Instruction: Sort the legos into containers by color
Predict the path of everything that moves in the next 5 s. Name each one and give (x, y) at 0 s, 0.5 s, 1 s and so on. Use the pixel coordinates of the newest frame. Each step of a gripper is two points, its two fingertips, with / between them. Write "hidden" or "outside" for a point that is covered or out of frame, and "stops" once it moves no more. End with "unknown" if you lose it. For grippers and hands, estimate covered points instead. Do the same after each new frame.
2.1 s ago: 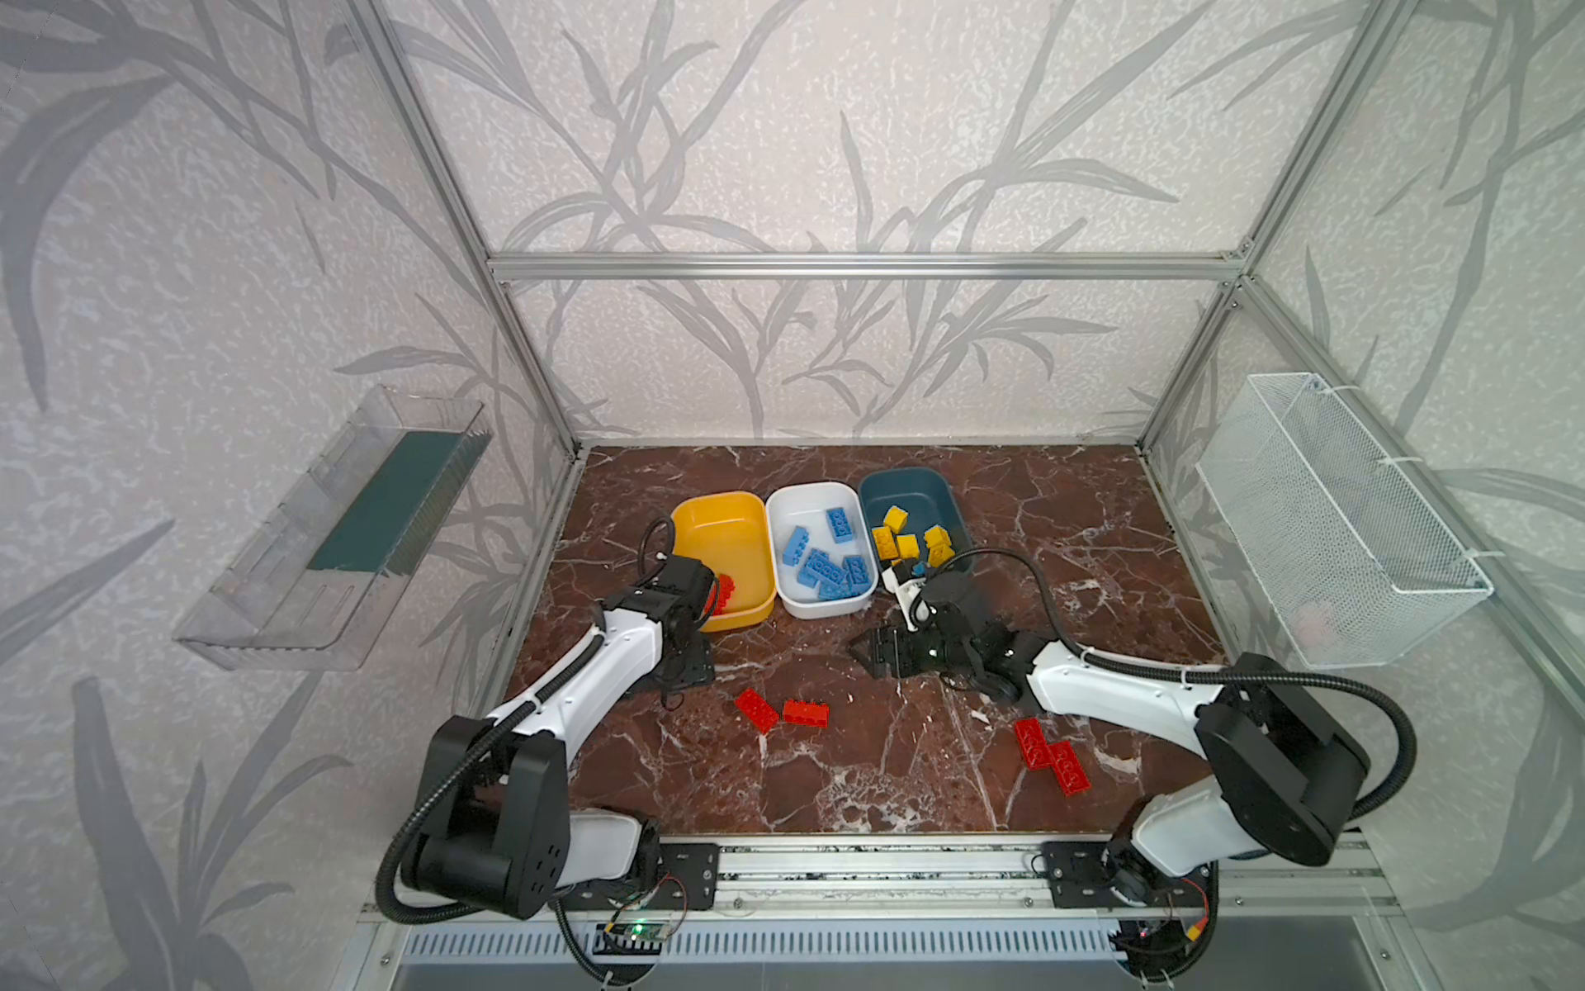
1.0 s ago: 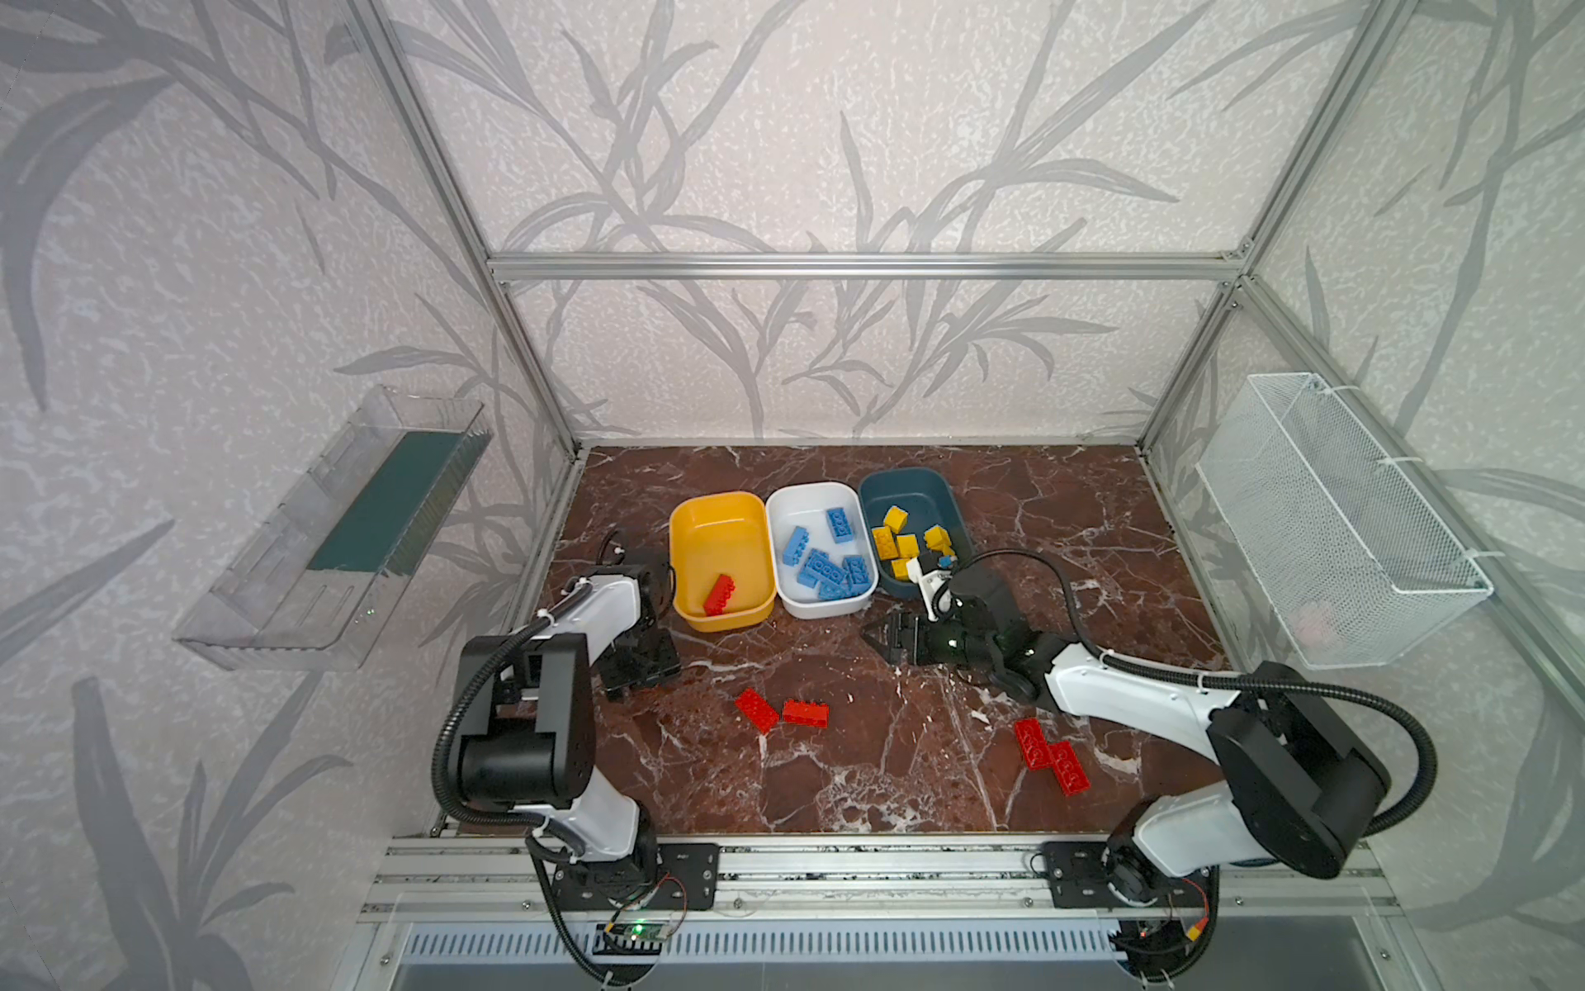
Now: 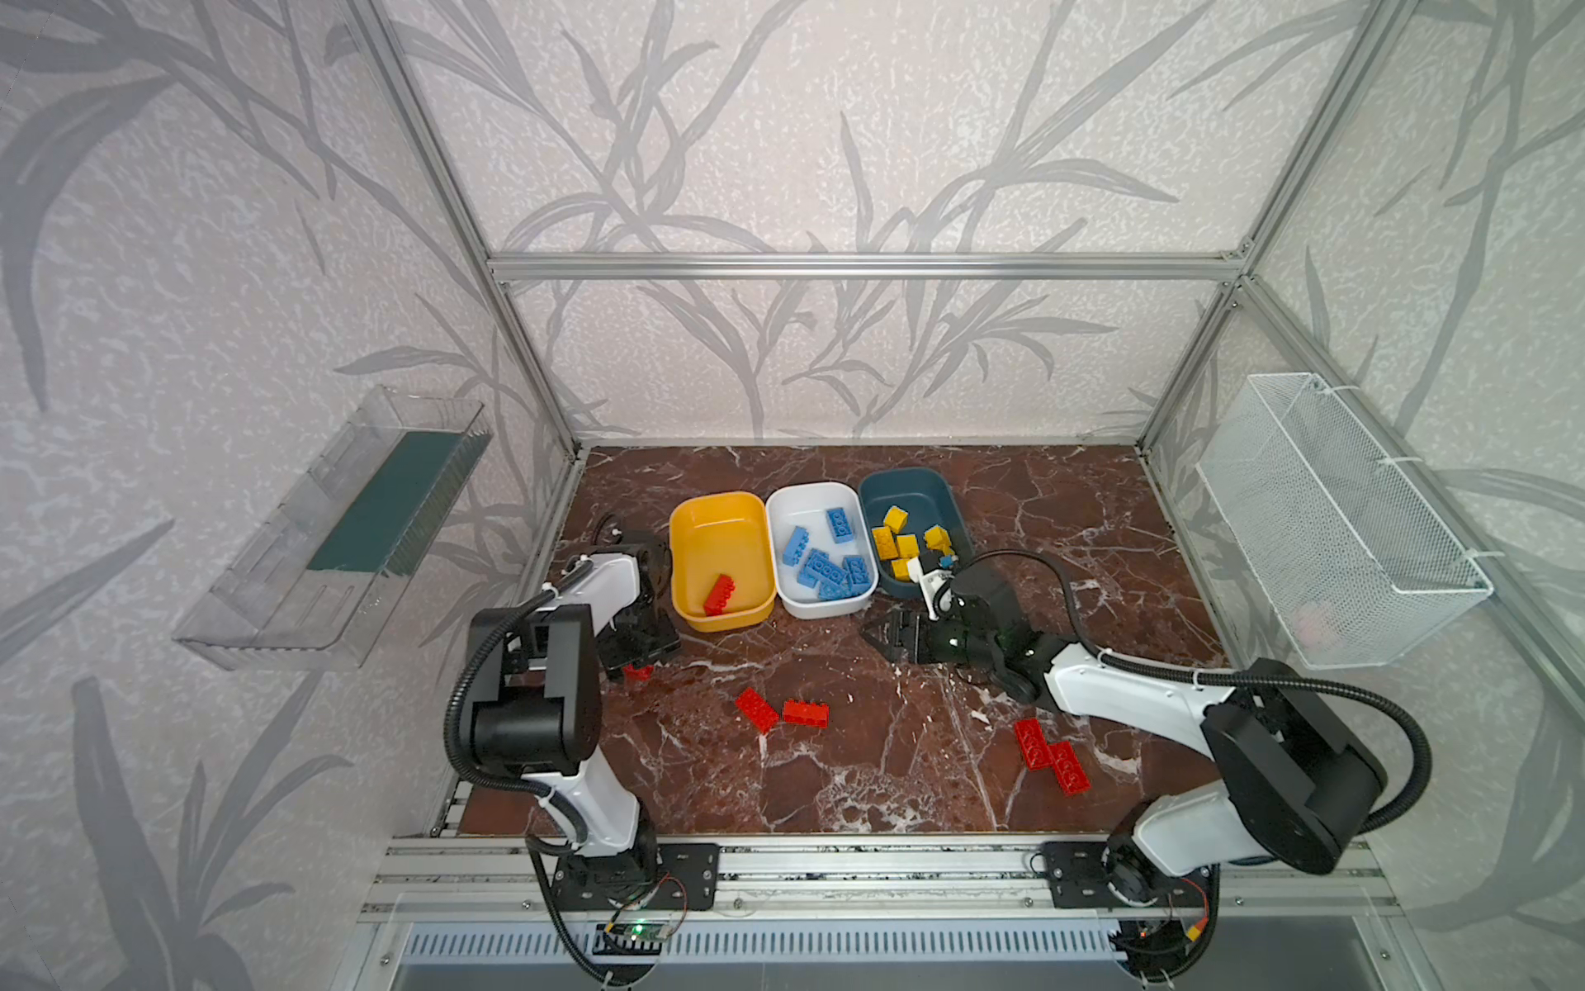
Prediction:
small red lego brick: (641, 666) (641, 666) hidden hidden (703, 572) hidden hidden hidden hidden hidden (701, 567)
red lego brick: (1030, 741) (1030, 741) (1030, 741) (1030, 741) (1030, 741) (1030, 741) (1030, 741) (1030, 743) (1027, 748) (991, 703) (918, 611)
robot's left gripper: (622, 681)/(660, 664) (630, 667)/(657, 655) (635, 652)/(654, 643) (678, 569)/(697, 563) (698, 570)/(721, 562) (700, 554)/(737, 542) (721, 571)/(764, 562) (711, 607)/(753, 597) (706, 608)/(749, 597) (694, 609)/(739, 598) (654, 632)/(721, 612)
robot's right gripper: (861, 631)/(894, 630) (861, 630)/(894, 631) (861, 630)/(894, 631) (869, 628)/(902, 626) (912, 640)/(954, 635) (965, 673)/(1023, 677) (994, 699)/(1056, 709) (1003, 723)/(1050, 726) (1004, 722)/(1027, 723) (981, 691)/(1003, 690) (893, 580)/(912, 578)

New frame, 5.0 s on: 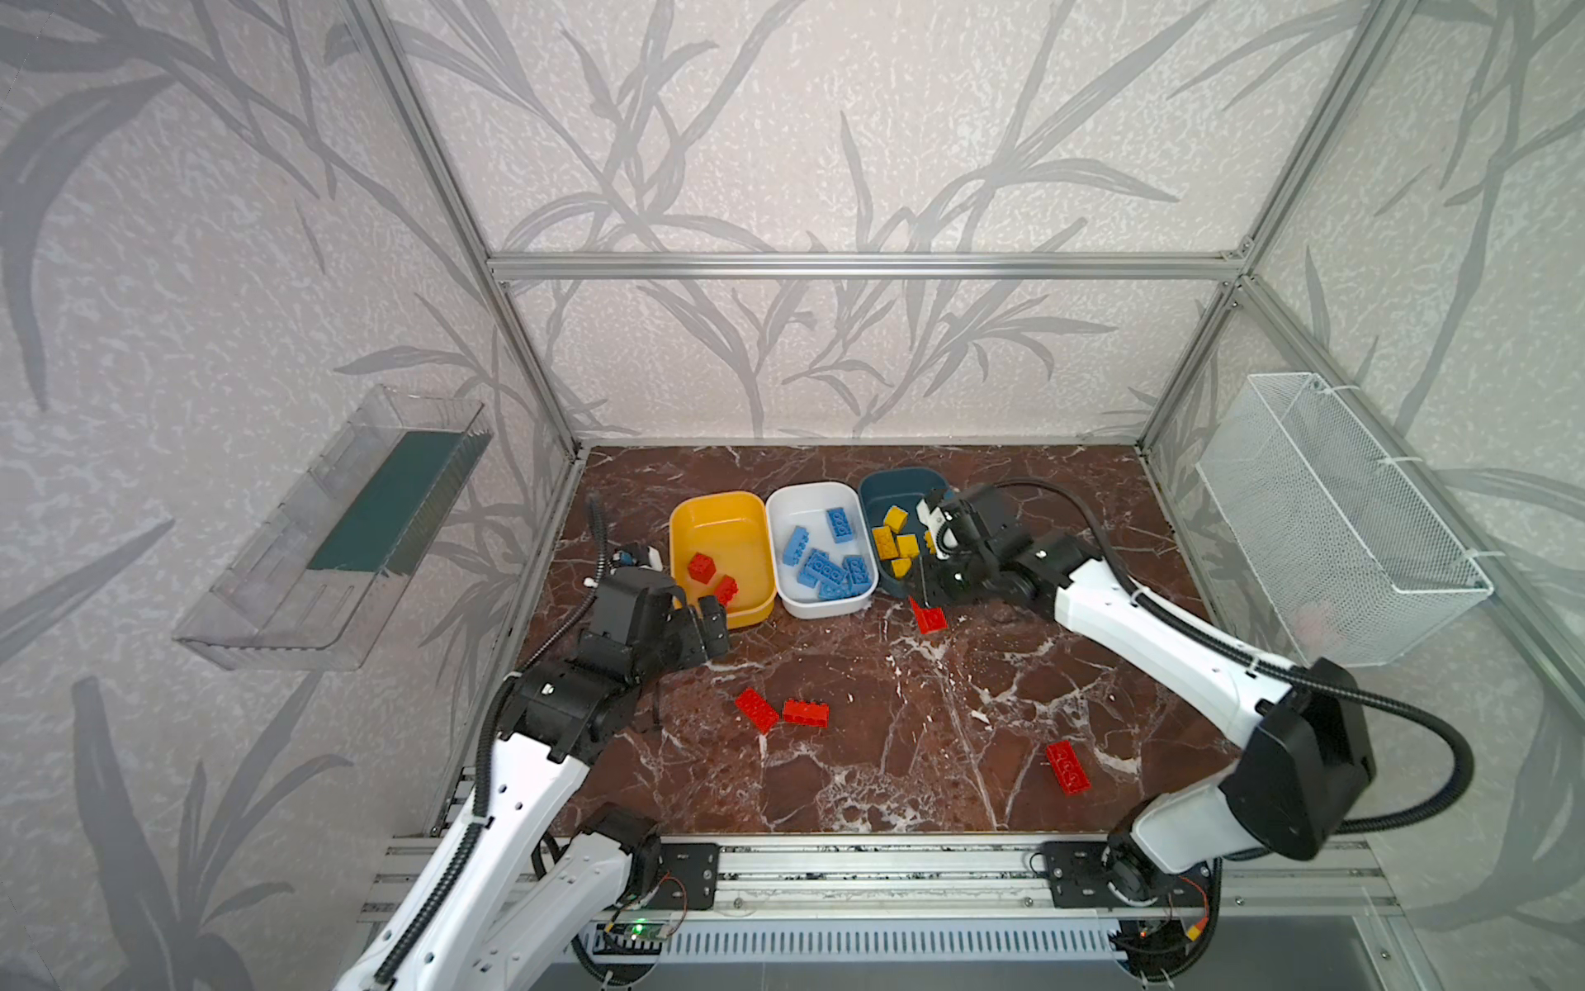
red lego brick: (926, 614) (802, 570) (748, 572) (745, 587) (745, 587) (745, 587) (745, 587) (745, 587) hidden hidden (745, 587)
red lego brick: (755, 709) (755, 709) (755, 709) (755, 709) (755, 709) (755, 709) (755, 710) (753, 714) (742, 656) (733, 609) (723, 577)
robot's left gripper: (655, 631)/(722, 611) (634, 647)/(702, 627) (631, 651)/(699, 631) (644, 653)/(712, 636) (673, 674)/(733, 648) (705, 700)/(761, 668) (730, 718)/(772, 694) (741, 712)/(760, 702) (745, 678)/(763, 671) (708, 580)/(727, 574) (713, 567)/(730, 563)
robot's right gripper: (902, 586)/(921, 584) (772, 545)/(791, 541) (721, 550)/(738, 546) (714, 559)/(750, 552) (782, 533)/(821, 527) (867, 571)/(907, 569) (880, 577)/(920, 576) (886, 579)/(926, 577) (897, 593)/(938, 590) (901, 607)/(941, 603) (897, 616)/(934, 611)

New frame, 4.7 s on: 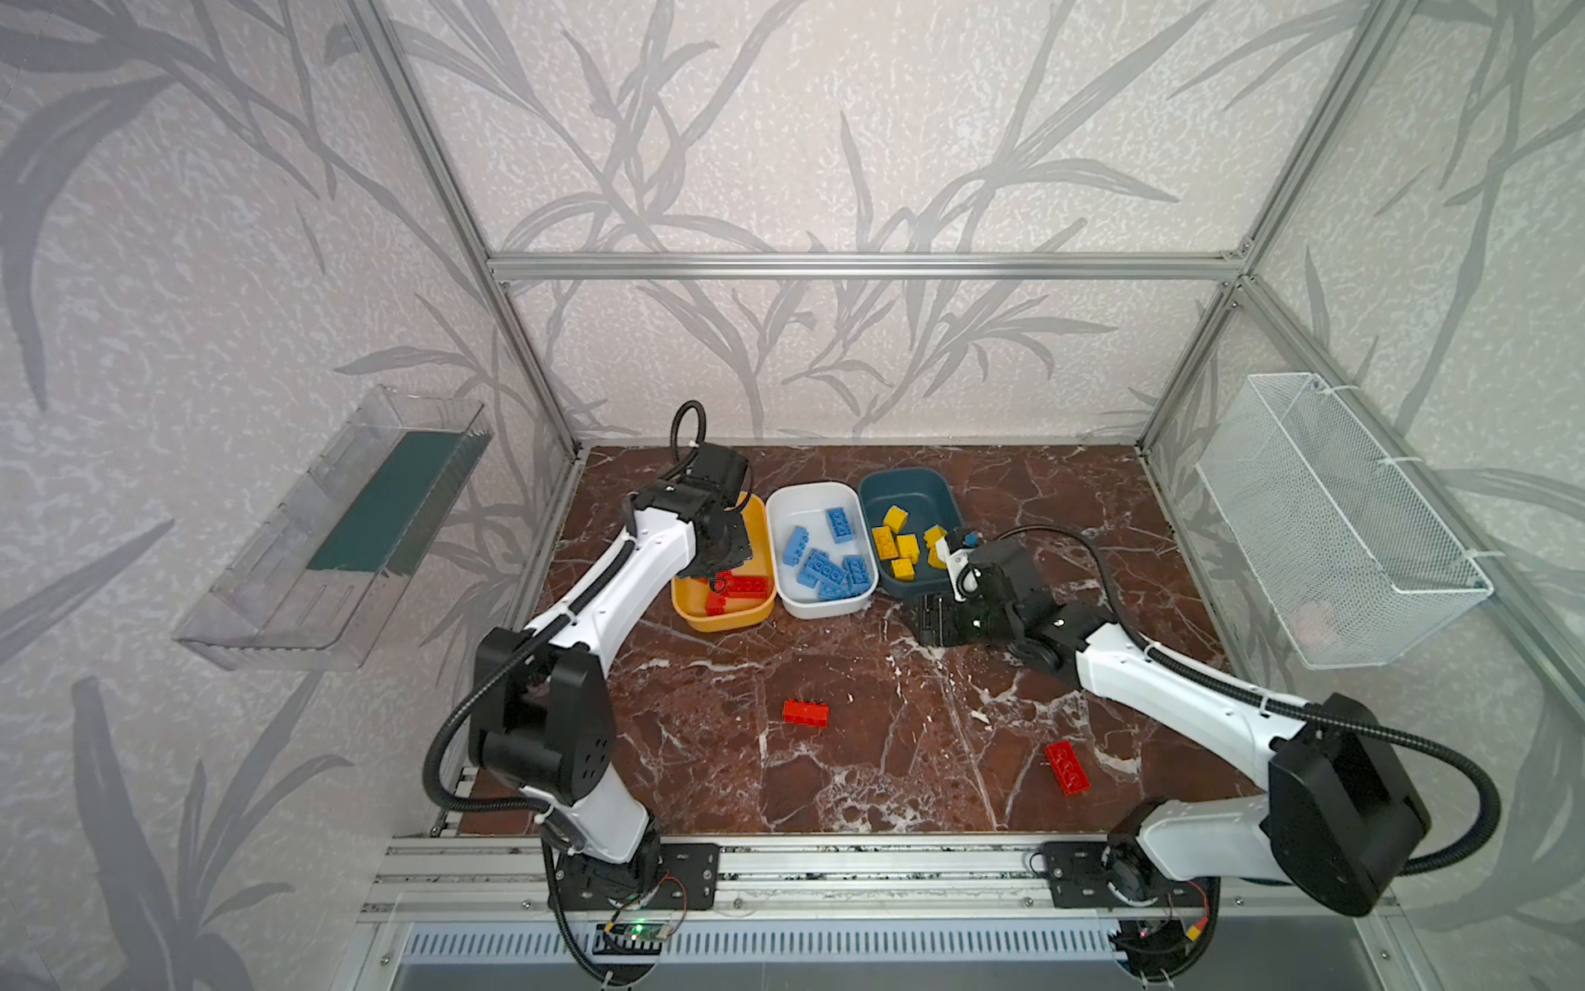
red lego brick: (805, 714) (805, 714) (805, 714) (805, 714) (805, 714) (804, 712) (789, 683) (761, 622) (728, 582) (730, 595) (731, 602)
robot's left gripper: (708, 561)/(726, 556) (709, 563)/(737, 557) (693, 549)/(739, 536) (664, 594)/(718, 577) (655, 601)/(709, 587) (655, 600)/(709, 585) (647, 599)/(702, 583) (626, 600)/(695, 579) (627, 602)/(695, 581) (632, 603)/(700, 583) (654, 604)/(720, 589)
robot's right gripper: (900, 614)/(939, 610) (893, 616)/(930, 610) (864, 643)/(899, 626) (809, 702)/(838, 663) (802, 743)/(820, 703) (809, 731)/(815, 717) (801, 718)/(808, 703) (764, 648)/(773, 636) (732, 594)/(741, 586) (718, 584)/(734, 572) (748, 560)/(776, 544)

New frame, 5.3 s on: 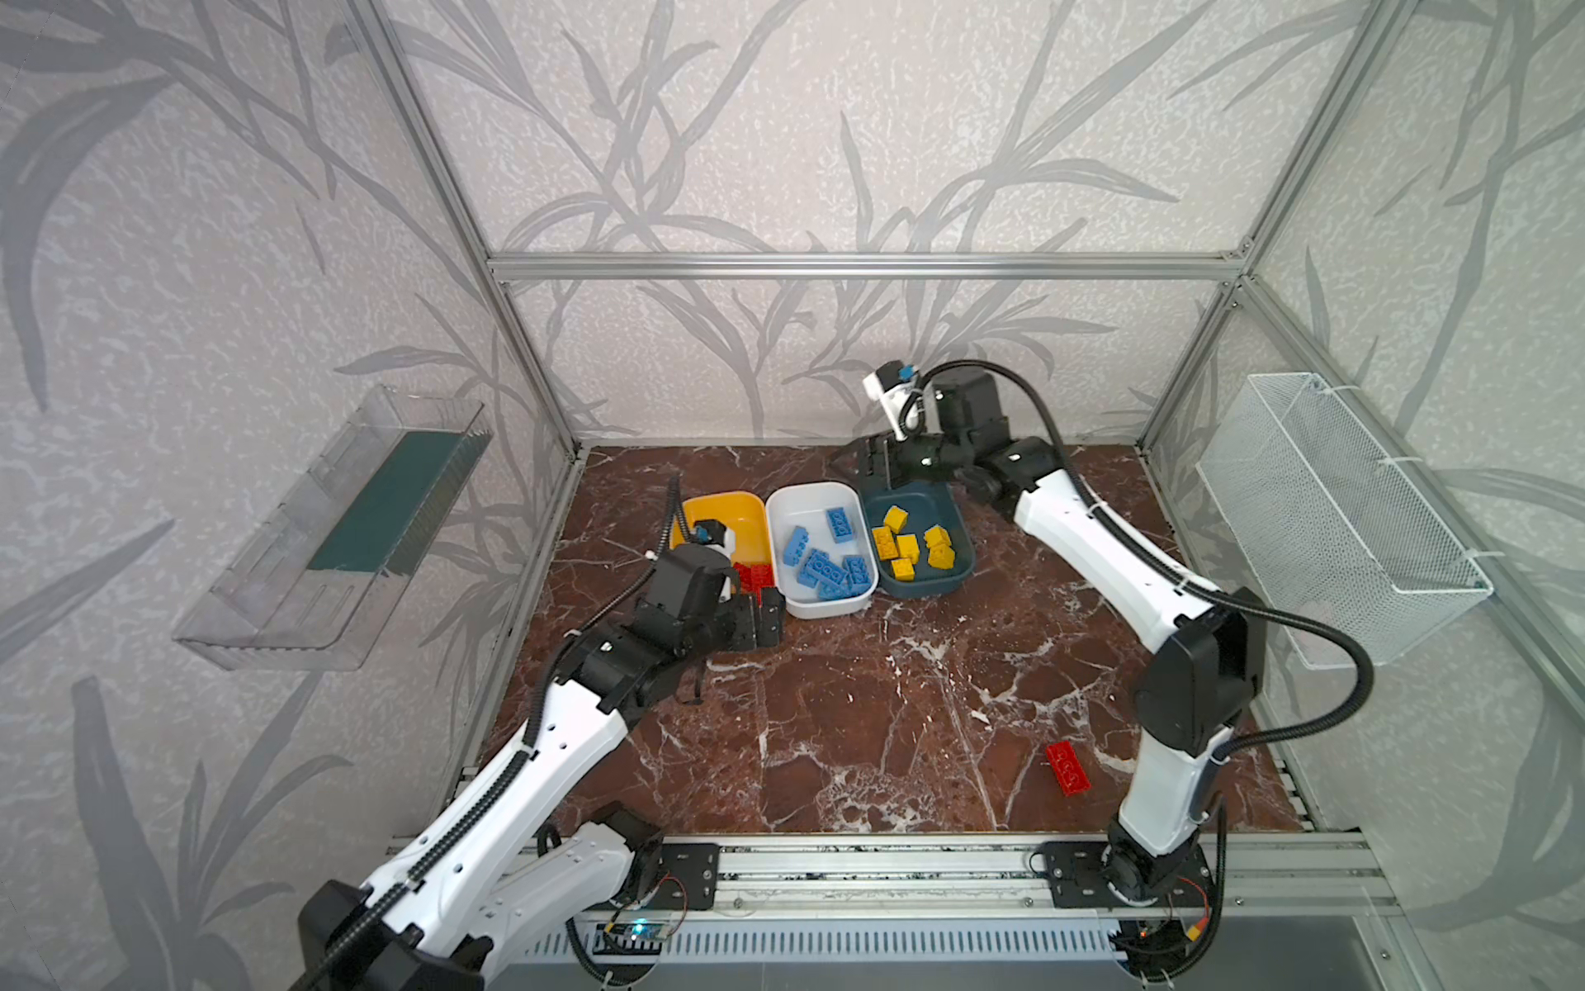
red lego brick: (1067, 766) (1067, 766) (1067, 766) (1067, 766) hidden hidden (973, 629) hidden (726, 577) stops
robot's left gripper: (719, 603)/(784, 602) (897, 618)/(954, 648) (998, 687)/(1037, 742) (1054, 739)/(1084, 808) (1063, 734)/(1087, 789) (1039, 722)/(1059, 763) (922, 568)/(958, 592) (746, 528)/(784, 523) (706, 557)/(746, 548) (674, 537)/(728, 523) (585, 613)/(646, 590)
robot's right gripper: (824, 462)/(856, 452) (961, 357)/(996, 365) (1027, 334)/(1059, 351) (1042, 337)/(1071, 358) (1051, 339)/(1079, 361) (1055, 343)/(1083, 366) (1037, 413)/(1069, 436) (1020, 489)/(1052, 513) (1033, 501)/(1070, 526) (1054, 521)/(1105, 544) (1028, 572)/(1088, 577)

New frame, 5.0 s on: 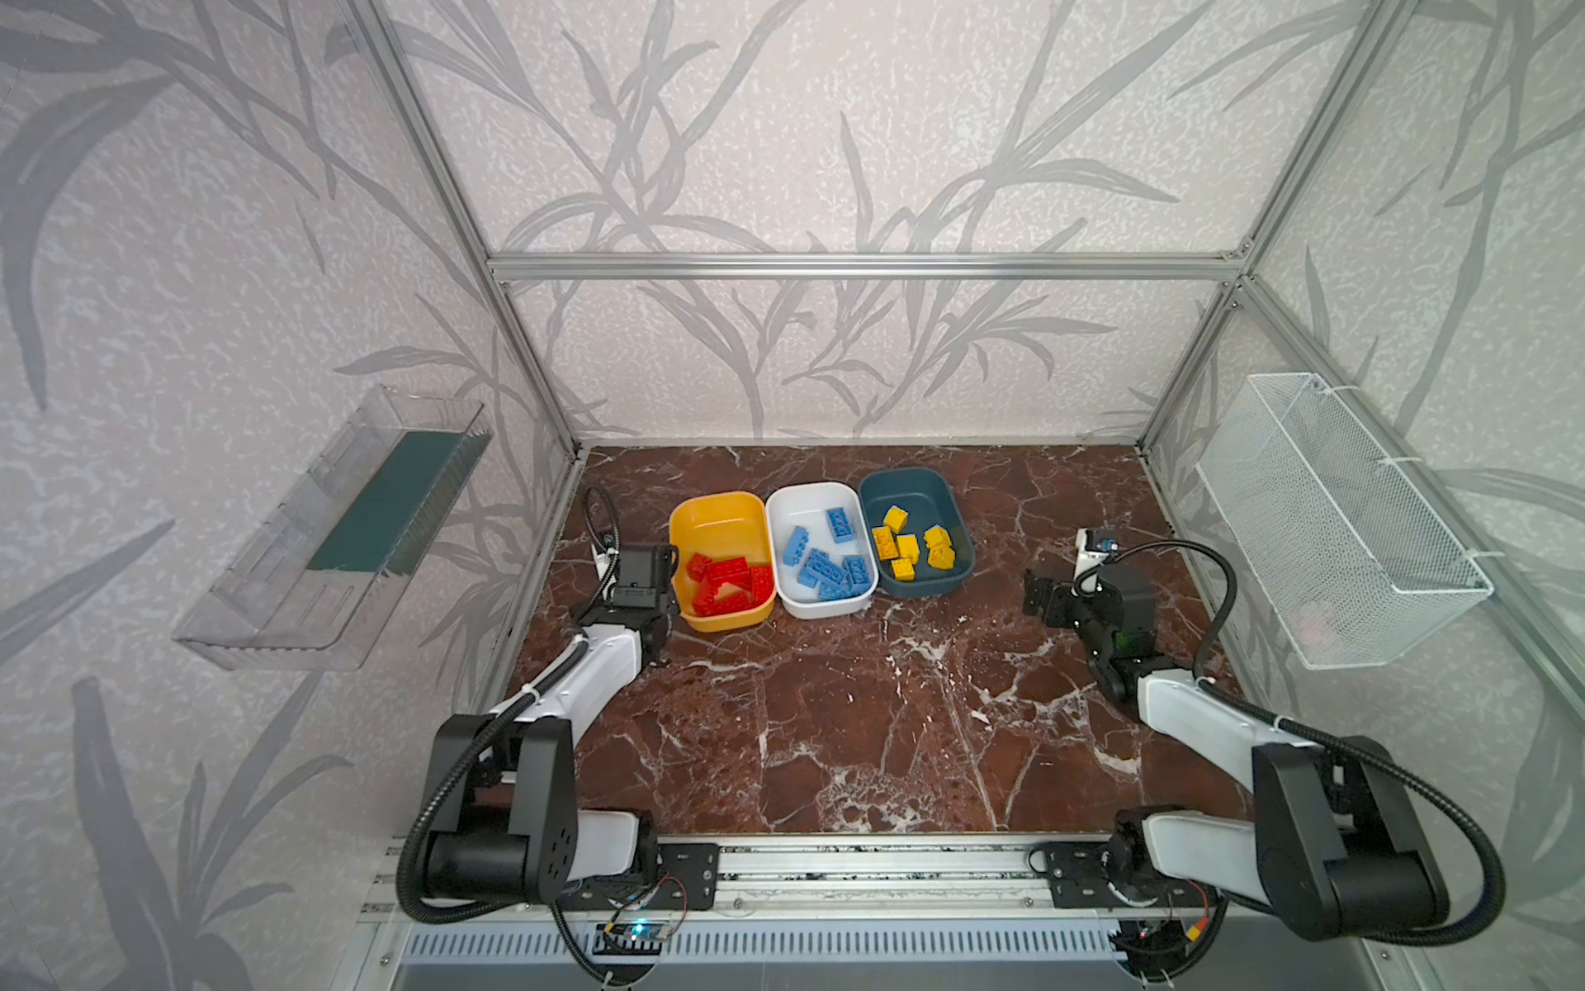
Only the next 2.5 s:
robot's left gripper: (585, 613)/(646, 590) (597, 591)/(654, 571) (603, 591)/(663, 574) stops
robot's right gripper: (1028, 572)/(1088, 577) (1028, 579)/(1088, 582) (1019, 603)/(1080, 598) (1012, 569)/(1072, 562) stops

